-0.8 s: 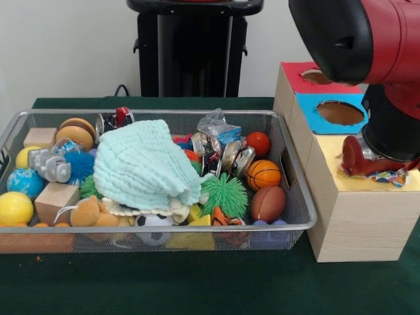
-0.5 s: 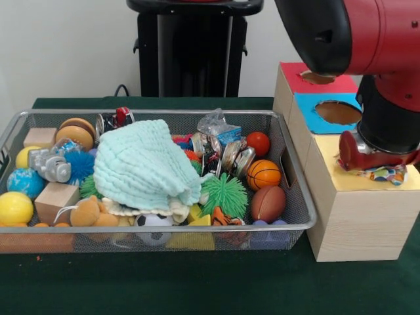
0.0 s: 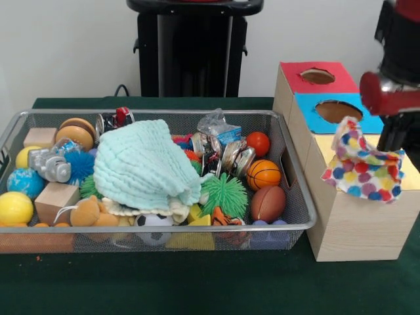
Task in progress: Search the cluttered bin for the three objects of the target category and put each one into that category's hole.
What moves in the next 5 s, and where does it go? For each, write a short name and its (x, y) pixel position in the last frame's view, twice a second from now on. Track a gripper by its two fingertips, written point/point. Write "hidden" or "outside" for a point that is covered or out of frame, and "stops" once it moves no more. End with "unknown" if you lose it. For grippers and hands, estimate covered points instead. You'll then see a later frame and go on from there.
polka dot cloth: (364, 163) (372, 159) (373, 157) (373, 157) (373, 156) stops
robot gripper: (381, 152)/(393, 154) (409, 100)/(418, 101) outside outside (410, 89)/(419, 89) (387, 108)/(400, 109) (341, 142)/(354, 143) (331, 148)/(344, 149) (331, 152)/(344, 153) (370, 147)/(382, 148) (382, 149)/(393, 151)

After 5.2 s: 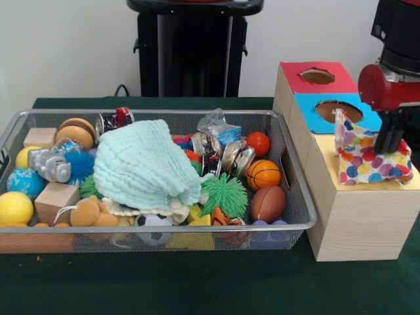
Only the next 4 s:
polka dot cloth: (371, 153) (367, 151) (362, 163) (362, 169) (363, 160) (364, 154) stops
robot gripper: (379, 152)/(390, 154) (369, 156)/(380, 157) (357, 173)/(367, 175) (355, 180)/(366, 182) (369, 153)/(381, 154) (377, 114)/(391, 115) (358, 106)/(373, 107) (270, 117)/(286, 118) (343, 98)/(358, 98)

